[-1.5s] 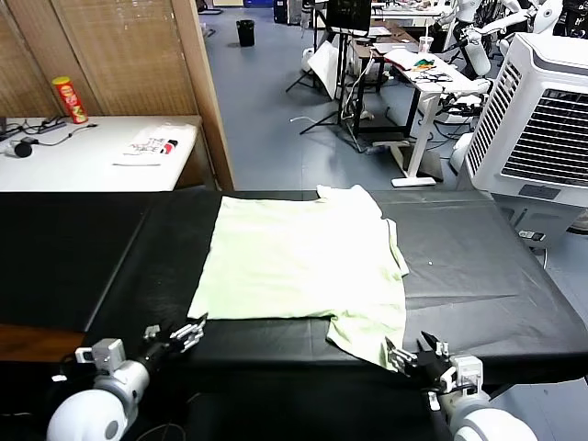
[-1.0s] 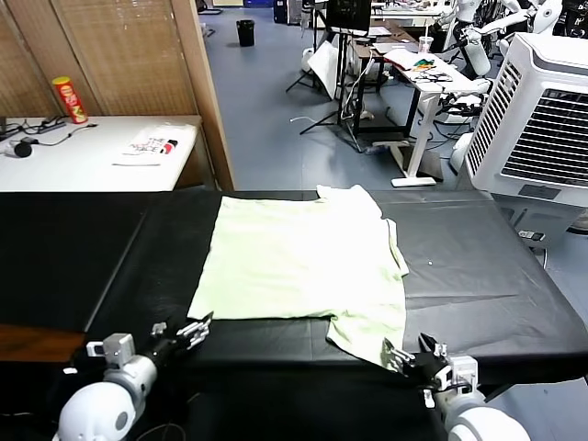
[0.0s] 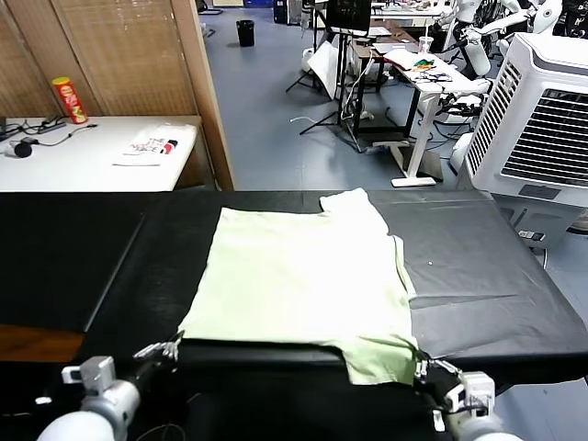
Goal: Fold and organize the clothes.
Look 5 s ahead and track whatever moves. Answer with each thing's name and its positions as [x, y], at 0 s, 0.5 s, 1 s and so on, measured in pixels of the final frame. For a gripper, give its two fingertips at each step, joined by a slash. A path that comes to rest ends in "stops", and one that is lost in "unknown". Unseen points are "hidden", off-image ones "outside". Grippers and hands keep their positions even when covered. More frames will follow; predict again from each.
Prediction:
light green polo shirt: [311, 285] [307, 274] [304, 263] [305, 260] [306, 259] [306, 260] [306, 260] [307, 264] [306, 280] [304, 287] [304, 287]
robot's left gripper: [181, 337]/[184, 337] [182, 306]/[185, 306] [185, 282]/[188, 282] [186, 276]/[189, 276] [175, 276]/[198, 274] [168, 291]/[201, 289] [174, 295]/[203, 291] [191, 300]/[193, 300] [178, 322]/[181, 322] [166, 343]/[185, 343] [160, 296]/[196, 296]
robot's right gripper: [409, 345]/[405, 345] [397, 293]/[394, 293] [400, 277]/[397, 277] [397, 277]/[393, 277] [425, 291]/[391, 294] [415, 313]/[386, 319] [399, 312]/[391, 314] [408, 326]/[405, 326] [409, 343]/[406, 344] [429, 344]/[395, 351] [430, 263]/[393, 268]

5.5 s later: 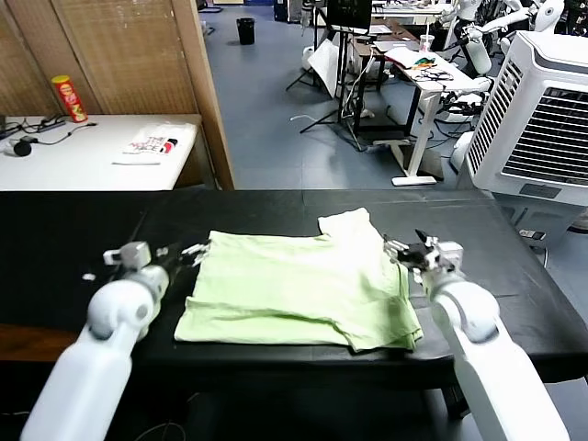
light green polo shirt: [304, 287] [304, 287] [304, 287] [304, 286] [304, 287] [302, 292] [301, 302] [300, 310] stops
robot's left gripper: [183, 243]/[213, 240] [201, 236]/[228, 232] [209, 239]/[229, 236] [219, 236]/[222, 235] [208, 232]/[210, 232] [196, 252]/[199, 252] [190, 274]/[193, 275] [186, 300]/[189, 300] [182, 311]/[189, 311] [168, 295]/[202, 294] [179, 290]/[210, 287]
robot's right gripper: [409, 220]/[377, 222] [395, 223]/[366, 223] [380, 227]/[364, 227] [375, 225]/[373, 225] [383, 220]/[381, 221] [394, 239]/[391, 239] [398, 272]/[396, 273] [398, 288]/[395, 289] [406, 283]/[392, 288] [419, 256]/[386, 260] [400, 255]/[372, 259]

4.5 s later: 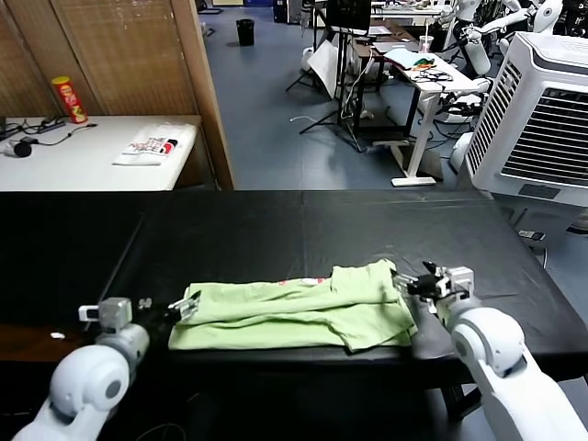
light green polo shirt: [300, 311] [300, 311] [299, 311] [296, 302] [295, 296] [295, 297] [296, 297] [285, 296] [199, 287] [227, 285] [243, 286]
robot's left gripper: [168, 295]/[202, 294] [179, 290]/[210, 287] [191, 291]/[207, 289] [199, 277]/[202, 276] [188, 261]/[210, 261] [172, 268]/[204, 266] [181, 296]/[210, 293] [187, 291]/[191, 291] [100, 269]/[105, 269] [187, 265]/[191, 265] [258, 271]/[262, 271]
robot's right gripper: [419, 256]/[386, 260] [400, 255]/[372, 259] [386, 262]/[381, 263] [389, 258]/[386, 258] [405, 256]/[380, 258] [422, 256]/[388, 259] [424, 257]/[389, 260] [427, 256]/[391, 260] [423, 262]/[387, 265] [431, 269]/[394, 272] [433, 275]/[396, 277]

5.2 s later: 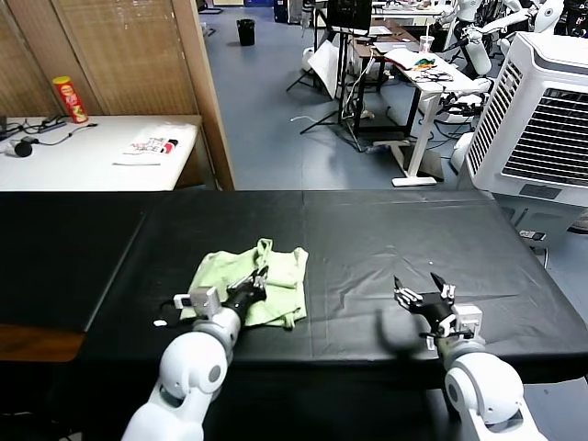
light green polo shirt: [247, 286] [253, 286] [258, 287] [259, 287] [260, 287] [260, 287] [260, 287] [260, 287] [251, 287] [210, 286] [138, 278]
robot's left gripper: [265, 271]/[269, 271] [269, 263]/[273, 263] [284, 272]/[304, 269] [219, 258]/[252, 258] [183, 279]/[217, 276] [176, 282]/[210, 278] [188, 281]/[217, 273] [200, 288]/[223, 276] [212, 286]/[215, 284] [171, 279]/[174, 279] [79, 259]/[84, 259]
robot's right gripper: [429, 274]/[392, 276] [426, 275]/[390, 277] [412, 270]/[377, 275] [339, 254]/[309, 264] [299, 260]/[279, 266] [312, 258]/[307, 259] [335, 250]/[311, 255] [344, 252]/[311, 259] [346, 256]/[313, 263] [354, 260]/[321, 267] [352, 263]/[319, 270]

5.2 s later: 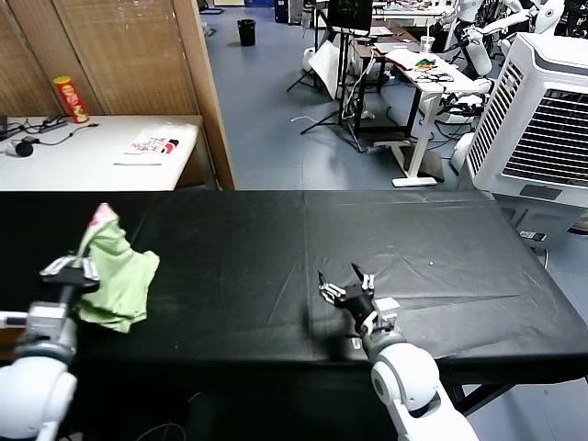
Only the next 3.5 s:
light green polo shirt: [114, 275] [176, 287] [204, 294] [214, 295] [241, 287] [255, 283] stops
robot's left gripper: [75, 248]/[80, 248] [212, 280]/[216, 281] [223, 268]/[259, 276] [198, 271]/[236, 278] [182, 275]/[220, 280] [173, 281]/[211, 283] [159, 315]/[199, 314] [143, 350]/[185, 350]
robot's right gripper: [350, 266]/[317, 273] [350, 278]/[317, 285] [322, 286]/[291, 290] [276, 285]/[255, 287] [296, 262]/[293, 262] [339, 249]/[318, 256] [388, 281]/[351, 292] [426, 337]/[384, 341]

